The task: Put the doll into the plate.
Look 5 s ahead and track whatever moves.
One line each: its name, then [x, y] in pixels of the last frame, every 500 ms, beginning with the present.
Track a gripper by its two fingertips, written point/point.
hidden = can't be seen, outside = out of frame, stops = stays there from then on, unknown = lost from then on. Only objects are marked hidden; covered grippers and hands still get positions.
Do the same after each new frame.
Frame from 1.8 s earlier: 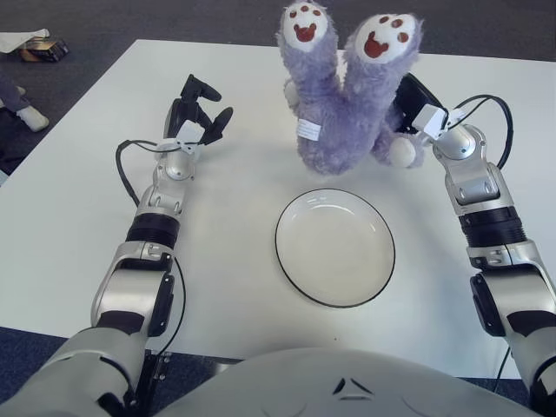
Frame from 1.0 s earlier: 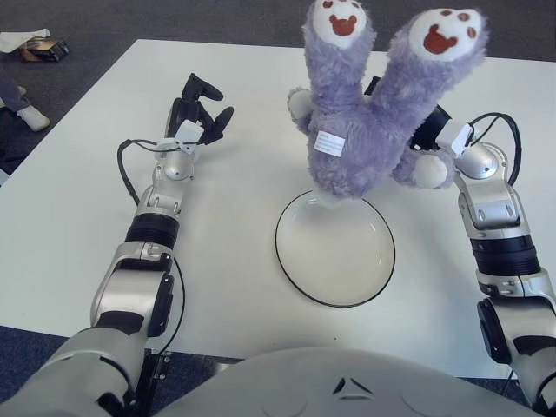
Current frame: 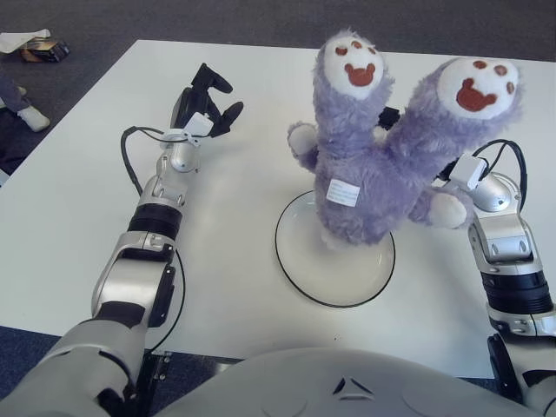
purple plush rabbit: [382, 169] [384, 179] [376, 191] [362, 196] [363, 189] [371, 189] [368, 193] [348, 223] [332, 239] [328, 237] [324, 235]
left gripper: [242, 103]/[231, 90] [244, 104]/[232, 90] [246, 104]/[234, 90] [246, 105]/[235, 90] [246, 106]/[237, 90] [246, 105]/[237, 89] [247, 106]/[238, 90] [249, 107]/[239, 91] [252, 110]/[243, 94] [256, 113]/[247, 96] [260, 116]/[252, 99]
right gripper: [404, 174]/[375, 130] [409, 183]/[374, 141] [410, 202]/[366, 155] [406, 218]/[351, 163] [406, 213]/[350, 157] [410, 212]/[355, 154] [408, 214]/[355, 156] [410, 224]/[355, 159] [420, 210]/[368, 142] [432, 177]/[387, 111] [452, 141]/[410, 69]

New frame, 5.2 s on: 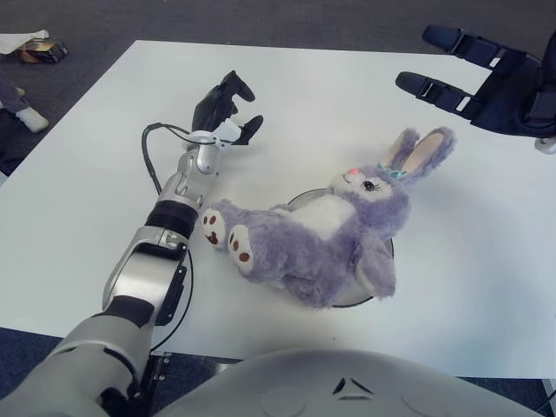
left gripper: [261, 116]/[254, 100] [260, 113]/[252, 97] [256, 108]/[248, 92] [246, 103]/[240, 86] [233, 100]/[229, 84] [219, 99]/[216, 87] [212, 102]/[209, 91] [207, 107]/[205, 98] [207, 109]/[206, 101] [207, 109]/[207, 100] [208, 106]/[213, 98]
right gripper: [473, 122]/[423, 34] [467, 134]/[419, 44] [459, 138]/[419, 49] [446, 116]/[431, 49] [436, 95]/[443, 54] [441, 91]/[452, 64] [453, 84]/[462, 71] [458, 85]/[464, 85] [463, 89]/[468, 95] [457, 111]/[462, 114] [439, 114]/[444, 113]

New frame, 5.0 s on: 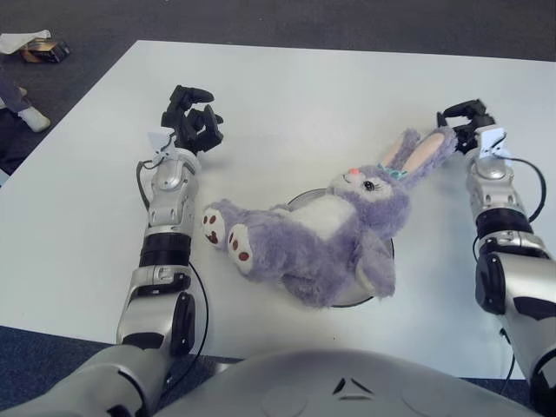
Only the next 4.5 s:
left gripper: [208, 106]/[213, 98] [212, 108]/[217, 100] [213, 109]/[219, 102] [215, 114]/[221, 106] [216, 119]/[223, 109] [218, 121]/[226, 111] [219, 122]/[227, 112] stops
right gripper: [439, 114]/[444, 113] [416, 125]/[420, 122] [408, 132]/[412, 127] [411, 140]/[415, 131] [414, 148]/[419, 136] [417, 149]/[422, 136] [422, 149]/[427, 136] [423, 150]/[429, 138] [422, 152]/[428, 140] [421, 153]/[427, 142]

